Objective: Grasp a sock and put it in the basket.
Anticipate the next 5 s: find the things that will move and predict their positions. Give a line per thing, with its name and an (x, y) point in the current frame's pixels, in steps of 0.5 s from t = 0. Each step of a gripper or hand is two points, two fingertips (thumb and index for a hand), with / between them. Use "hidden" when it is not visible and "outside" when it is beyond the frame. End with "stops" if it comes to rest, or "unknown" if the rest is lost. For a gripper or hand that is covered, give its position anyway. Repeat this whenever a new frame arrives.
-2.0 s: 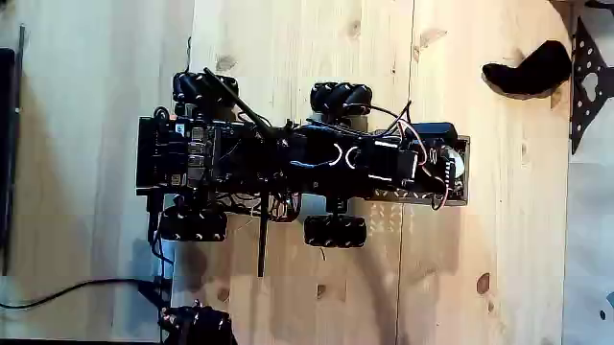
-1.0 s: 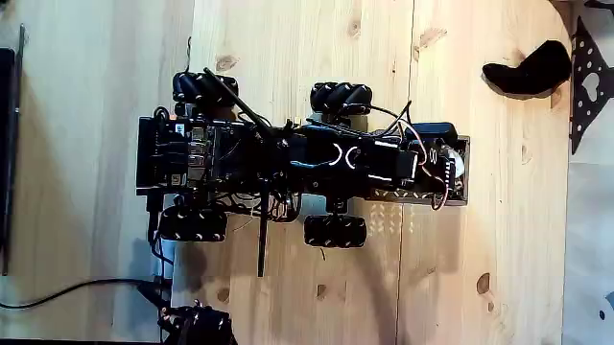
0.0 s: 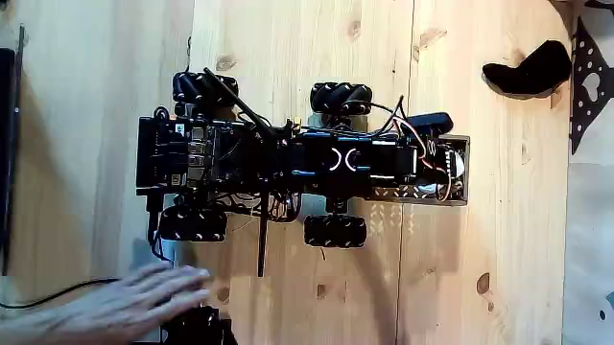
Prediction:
human hand: (156, 334)/(208, 293) (167, 342)/(226, 317) (165, 343)/(217, 342) outside outside outside outside outside outside outside outside
gripper: (446, 181)/(446, 181) (453, 182)/(453, 181) (500, 156)/(500, 155) (530, 46)/(530, 46) (535, 19)/(535, 19) (561, 68)/(561, 68) (532, 89)/(531, 86) (513, 92)/(495, 68) (490, 94)/(469, 70) (493, 61)/(470, 38) (510, 70)/(492, 44)

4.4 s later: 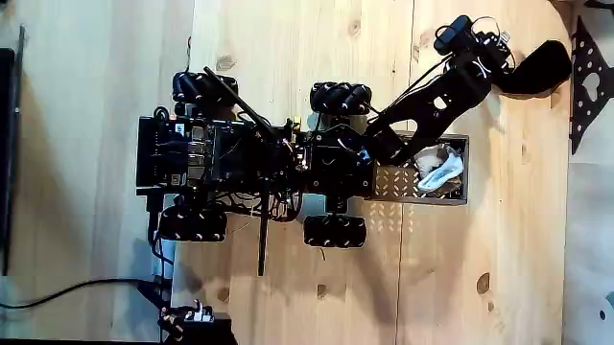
black sock: (531, 73) (531, 73) (531, 73) (532, 73) (531, 71) (547, 66) (579, 89) (555, 129) (484, 158) (486, 166) (467, 177)
human hand: outside outside outside outside outside outside outside (153, 343)/(202, 342) (153, 343)/(202, 340) (158, 343)/(209, 339) (161, 343)/(215, 339)
gripper: (493, 63)/(471, 40) (511, 66)/(492, 40) (503, 87)/(487, 61) (499, 81)/(485, 59) (501, 79)/(501, 78) (549, 52)/(549, 51) (579, 66)/(579, 64) (550, 99)/(550, 97) (488, 125)/(488, 123) (490, 132)/(490, 131) (478, 147)/(478, 146)

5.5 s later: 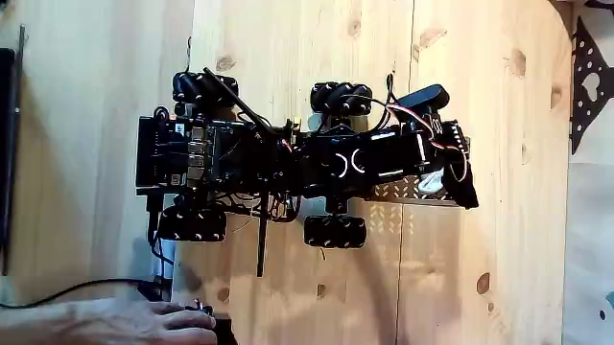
black sock: (462, 181) (470, 182) (473, 178) (461, 177) (455, 177) (461, 174) (460, 118) (456, 106) stops
gripper: (464, 154)/(464, 152) (458, 157)/(457, 156) (468, 154)/(468, 153) (473, 153)/(473, 152) (465, 153)/(465, 152) (467, 157)/(467, 155) (476, 156)/(468, 129) (475, 139)/(463, 116) (461, 106)/(441, 89) (446, 110)/(422, 92) (440, 103)/(427, 96)

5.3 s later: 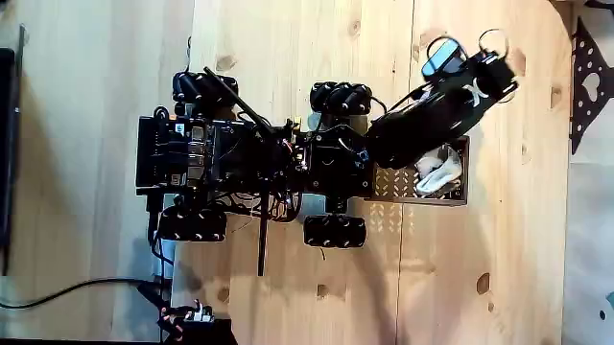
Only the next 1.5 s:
black sock: (453, 107) (482, 164) (470, 180) (453, 174)
gripper: (470, 100)/(469, 99) (500, 173)/(500, 172) (478, 177)/(477, 176) (450, 176)/(443, 157)

